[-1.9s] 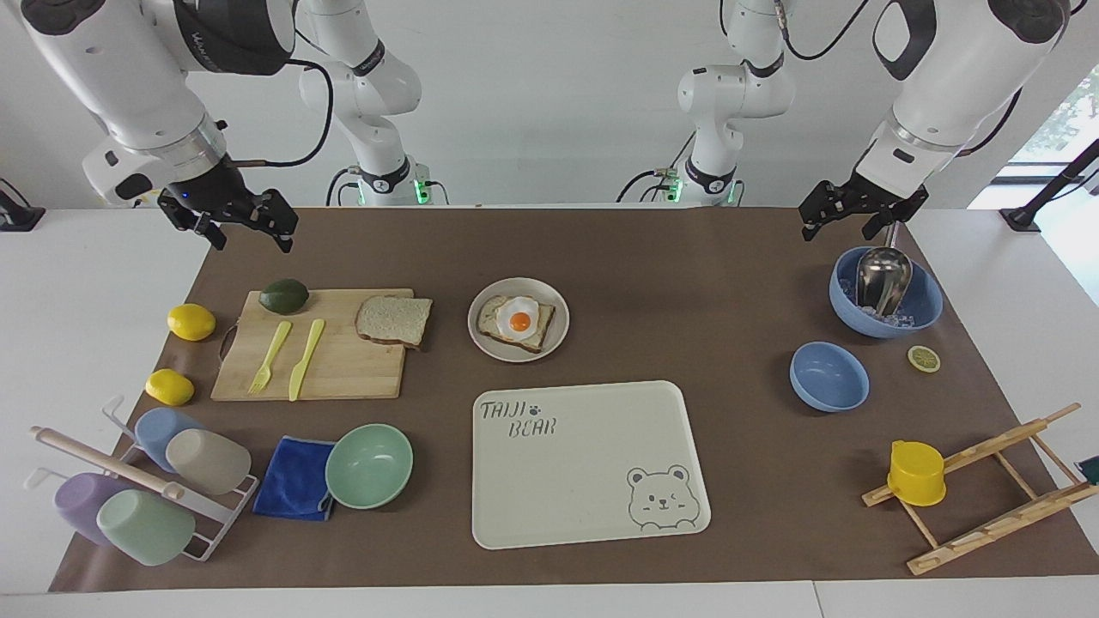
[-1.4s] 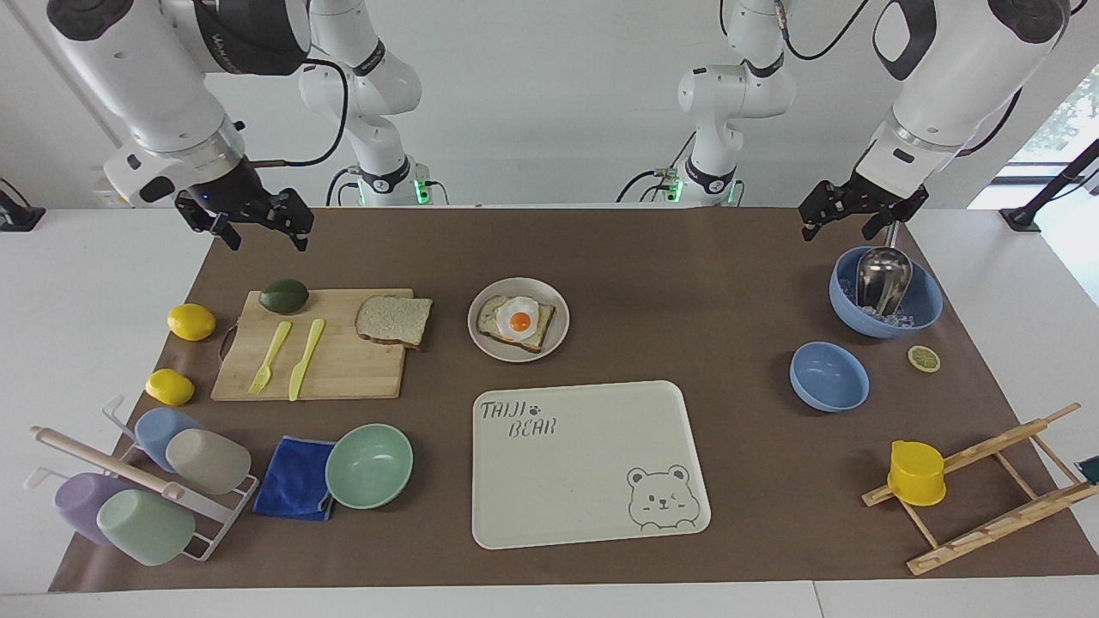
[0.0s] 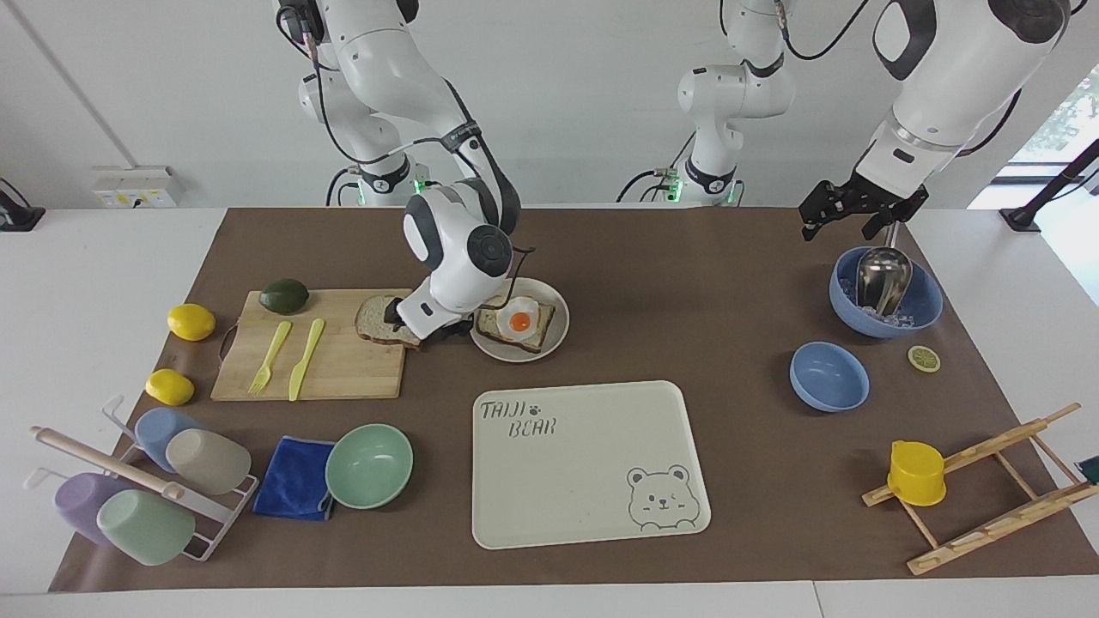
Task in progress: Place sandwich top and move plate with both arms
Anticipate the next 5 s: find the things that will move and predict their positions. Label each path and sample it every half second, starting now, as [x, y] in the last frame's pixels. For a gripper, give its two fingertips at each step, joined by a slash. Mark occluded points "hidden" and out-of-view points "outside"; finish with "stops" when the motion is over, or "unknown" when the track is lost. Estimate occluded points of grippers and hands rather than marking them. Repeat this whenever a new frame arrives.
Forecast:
plain bread slice: [393, 319] [393, 319] [393, 319] [393, 319] [416, 311] [487, 304] [501, 316] stops
robot's left gripper: [811, 236]/[867, 235] [811, 235]/[867, 234] [812, 235]/[867, 233] [812, 235]/[867, 233] [812, 235]/[867, 233] [812, 235]/[867, 233] [812, 235]/[867, 233] [812, 235]/[868, 233] [812, 232]/[868, 231] [796, 241]/[850, 241] [701, 271]/[748, 278]
robot's right gripper: [396, 328]/[440, 336] [391, 325]/[431, 333] [392, 323]/[431, 330] [398, 321]/[422, 325] [425, 302]/[432, 304] [497, 290]/[502, 290] [519, 307]/[525, 308] [518, 308]/[526, 309] [508, 298]/[551, 304] [457, 289]/[507, 299] [315, 263]/[369, 272]

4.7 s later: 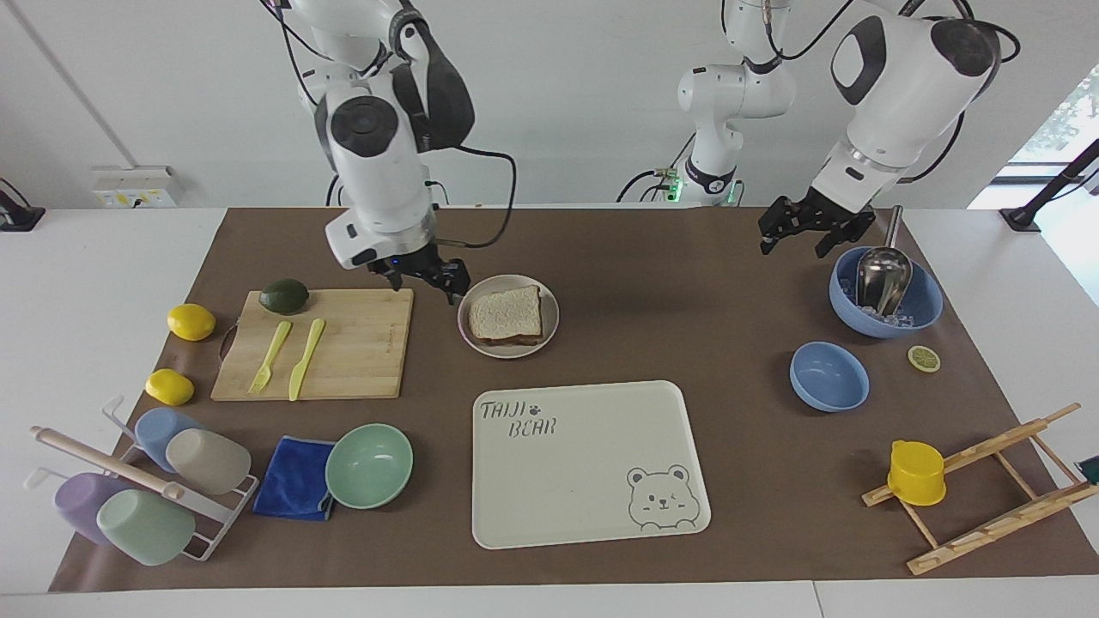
plain bread slice: [505, 312] [505, 312] [505, 312] [505, 312] [505, 312] [508, 314] [513, 317] [521, 318] [545, 331] [592, 388] [606, 450]
round white plate: [508, 316] [508, 316] [508, 316] [508, 316] [508, 316] [511, 317] [514, 318] [523, 318] [545, 331] [591, 385] [602, 444]
bread slice with fried egg: [507, 321] [507, 321] [507, 321] [507, 321] [507, 321] [509, 322] [513, 324] [521, 324] [545, 336] [591, 391] [602, 450]
robot's left gripper: [766, 251]/[817, 254] [651, 287]/[697, 293] [574, 316]/[615, 322] [545, 320]/[585, 325] [547, 320]/[571, 323] [552, 320]/[564, 321] [556, 316]/[558, 316] [566, 312]/[568, 312] [593, 319]/[595, 319] [647, 368]/[649, 367] [654, 424]/[656, 423]
robot's right gripper: [399, 287]/[450, 300] [287, 248]/[342, 256] [267, 244]/[322, 249] [251, 246]/[309, 253] [248, 249]/[307, 255] [215, 246]/[274, 250] [208, 240]/[267, 242] [215, 239]/[274, 241] stops

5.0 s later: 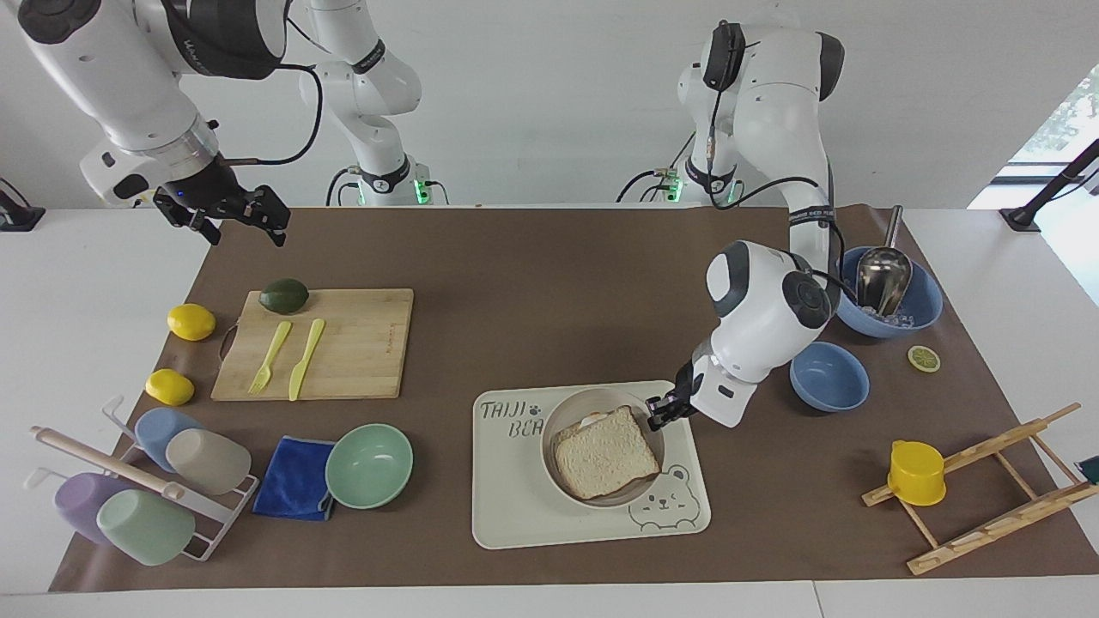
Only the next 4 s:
robot's left gripper: [654, 426]/[656, 425] [651, 440]/[652, 440] [644, 438]/[660, 435] [677, 432]/[720, 424] [764, 364]/[813, 354] [810, 307]/[860, 296] [813, 236]/[867, 231] [795, 241]/[848, 239] [805, 240]/[859, 237]

